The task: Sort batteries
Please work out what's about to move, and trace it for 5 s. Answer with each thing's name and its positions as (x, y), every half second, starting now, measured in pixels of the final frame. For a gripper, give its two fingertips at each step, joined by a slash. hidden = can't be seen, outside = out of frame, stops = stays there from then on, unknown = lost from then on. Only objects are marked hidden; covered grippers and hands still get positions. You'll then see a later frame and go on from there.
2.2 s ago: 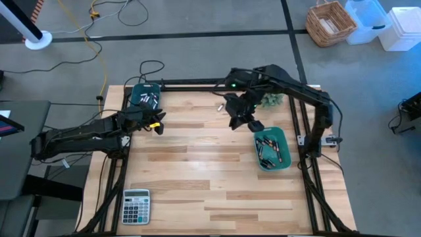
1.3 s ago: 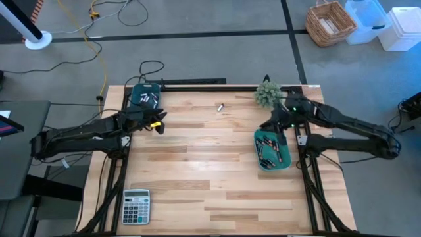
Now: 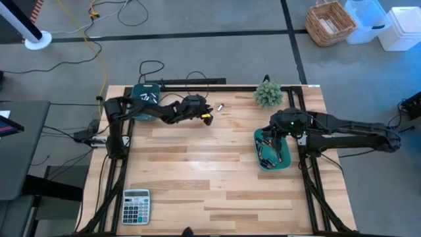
robot's left gripper: (210, 106)/(213, 109) (214, 104)/(217, 107) (216, 98)/(219, 103) (219, 98)/(222, 103) (221, 104)/(223, 109) (220, 106)/(223, 110) (219, 107)/(221, 111) (219, 107)/(221, 111) (219, 107)/(221, 111) (222, 105)/(224, 109) (223, 102)/(226, 107)

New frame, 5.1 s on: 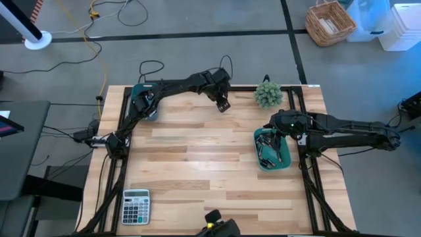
robot's left gripper: (222, 100)/(225, 104) (225, 97)/(228, 102) (225, 93)/(228, 98) (218, 105)/(219, 111) (219, 107)/(220, 113) stops

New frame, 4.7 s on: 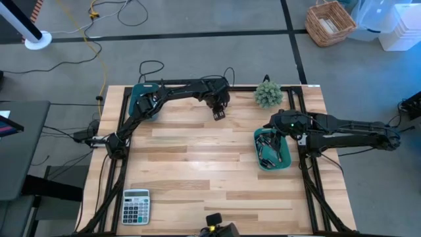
silver battery: hidden (220, 108) (220, 108) (220, 108) (220, 108) (220, 108) (220, 108) (220, 108) (219, 111) (206, 116) (201, 117)
robot's left gripper: (220, 108)/(221, 111) (217, 109)/(218, 112) (216, 109)/(217, 111) (215, 107)/(216, 110) (210, 101)/(211, 104) (199, 101)/(200, 103) (191, 103)/(192, 106) (187, 109)/(188, 111) (190, 113)/(192, 116) (194, 113)/(196, 117) (198, 116)/(199, 120)
robot's right gripper: (261, 134)/(263, 127) (261, 134)/(263, 127) (259, 133)/(261, 125) (250, 124)/(252, 117) (232, 113)/(233, 105) (224, 112)/(223, 105) (223, 113)/(222, 106) (221, 113)/(220, 111) (220, 115)/(220, 114) (210, 116)/(209, 115) (204, 118)/(204, 117)

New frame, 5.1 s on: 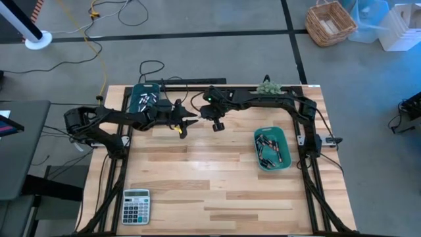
silver battery: (200, 117) (197, 118) (197, 118) (197, 118) (197, 118) (199, 118) (190, 109) (162, 100) (151, 99) stops
robot's left gripper: (198, 116)/(199, 120) (198, 114)/(199, 120) (198, 117)/(198, 119) (198, 117)/(198, 118) (198, 117)/(198, 119) (196, 118)/(196, 120) (188, 110)/(189, 111) (161, 102)/(163, 103) (145, 100)/(150, 101) (148, 96)/(155, 99) (158, 101)/(163, 107)
robot's right gripper: (204, 118)/(204, 117) (202, 120)/(201, 119) (201, 120)/(201, 118) (201, 120)/(201, 118) (202, 122)/(201, 118) (205, 120)/(204, 111) (207, 110)/(207, 102) (206, 111)/(206, 102) (205, 115)/(205, 106) (204, 109)/(204, 100) (232, 103)/(234, 94)

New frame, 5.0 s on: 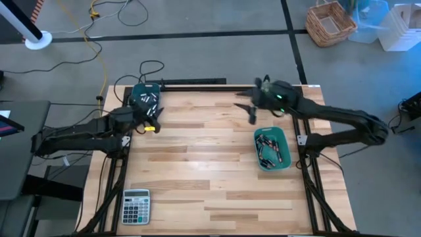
robot's left gripper: (158, 101)/(163, 107) (164, 114)/(167, 120) (160, 120)/(163, 127) (158, 124)/(160, 131) (162, 132)/(163, 135) (164, 141)/(164, 141) (165, 141)/(165, 141) (166, 139)/(166, 139) (165, 133)/(165, 133) stops
robot's right gripper: (232, 103)/(234, 94) (256, 124)/(257, 115) (264, 127)/(266, 118) (265, 130)/(267, 124) (266, 131)/(266, 130) (266, 141)/(266, 141) (266, 146)/(266, 146) (265, 147)/(265, 147) (263, 137)/(263, 137) stops

